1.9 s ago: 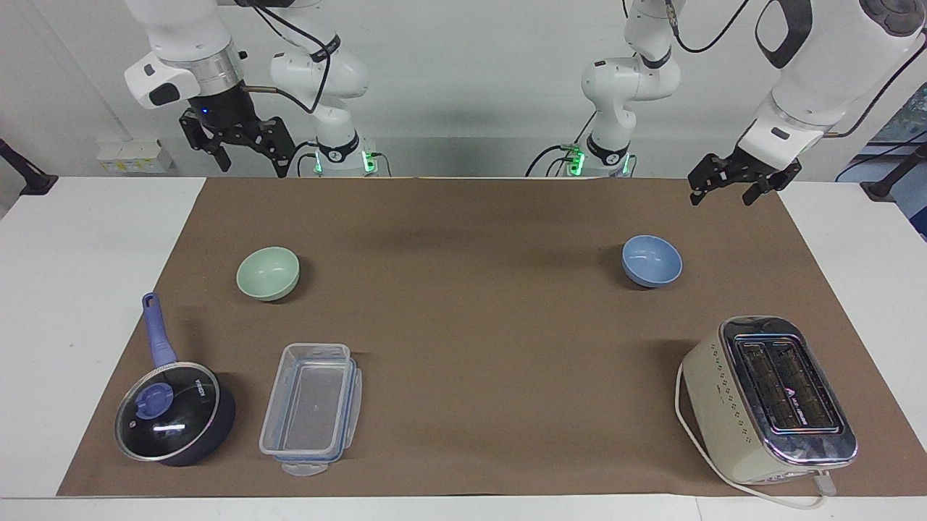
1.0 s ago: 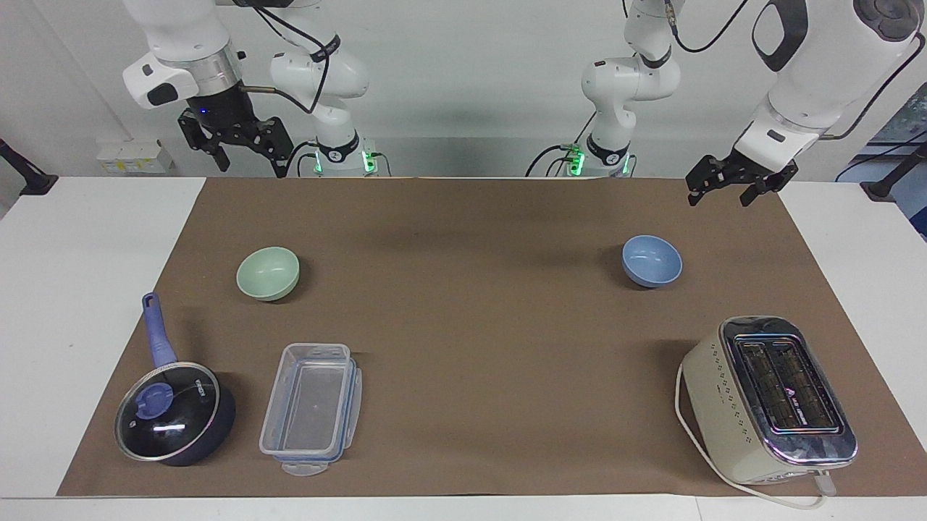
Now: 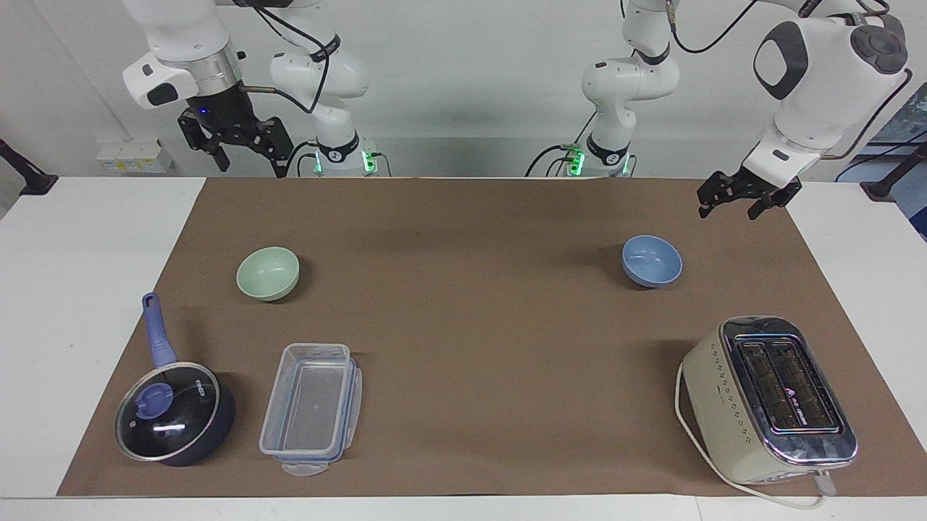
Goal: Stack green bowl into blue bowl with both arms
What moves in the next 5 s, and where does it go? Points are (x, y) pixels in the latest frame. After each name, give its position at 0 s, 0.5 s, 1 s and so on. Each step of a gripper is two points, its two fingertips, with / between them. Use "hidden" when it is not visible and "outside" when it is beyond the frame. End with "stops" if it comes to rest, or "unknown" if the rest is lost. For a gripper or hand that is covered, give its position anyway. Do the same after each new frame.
blue bowl: (652, 262) (652, 262) (652, 262) (647, 259) (633, 253) (598, 249) (523, 249) (482, 251) stops
robot's left gripper: (702, 214)/(748, 215) (681, 234)/(724, 237) (657, 249)/(695, 253) (654, 259)/(668, 261) (660, 255)/(663, 255) (621, 253)/(624, 253) (540, 254)/(543, 254) (497, 257)/(500, 257) (507, 268)/(534, 268) (583, 270)/(622, 269) (669, 239)/(716, 239)
robot's right gripper: (228, 168)/(280, 174) (228, 168)/(280, 174) (228, 168)/(280, 174) (228, 168)/(280, 174) (226, 168)/(277, 175) (226, 168)/(277, 175) (225, 168)/(277, 175) (225, 168)/(276, 175) (224, 168)/(275, 175) (212, 176)/(263, 183) (196, 196)/(246, 201)

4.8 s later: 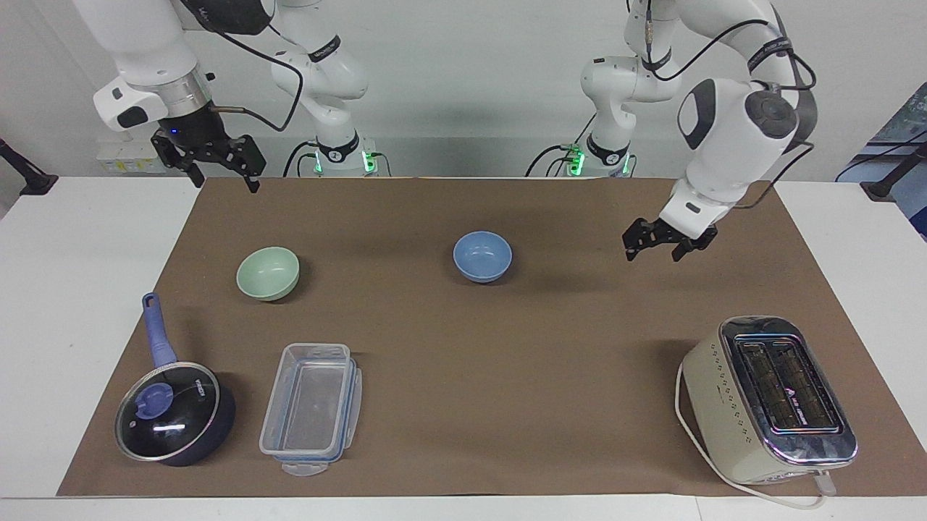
green bowl: (268, 274) (268, 274) (268, 274) (268, 274) (268, 274) (268, 274) (270, 265) (298, 238) (384, 221) (463, 230) (481, 240)
robot's left gripper: (631, 258)/(674, 258) (681, 220)/(731, 219) stops
robot's right gripper: (203, 185)/(254, 190) (195, 216)/(242, 219) (210, 254)/(251, 254) (226, 277)/(265, 275) (227, 280)/(265, 276) (232, 279)/(258, 277) (241, 275)/(243, 275) (264, 242)/(266, 241) (351, 224)/(353, 224) (444, 233)/(446, 233) (452, 246)/(454, 245)

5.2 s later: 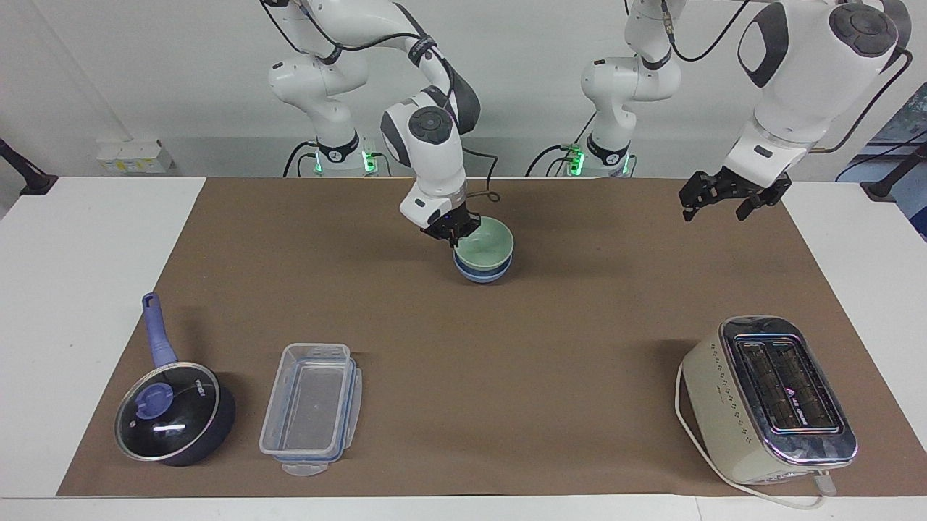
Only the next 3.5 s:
robot's right gripper: (454, 246)/(455, 245) (456, 251)/(457, 251) (451, 253)/(463, 251) (420, 244)/(460, 241) (344, 231)/(387, 232) (270, 215)/(318, 219) (227, 179)/(280, 187) (219, 180)/(272, 187)

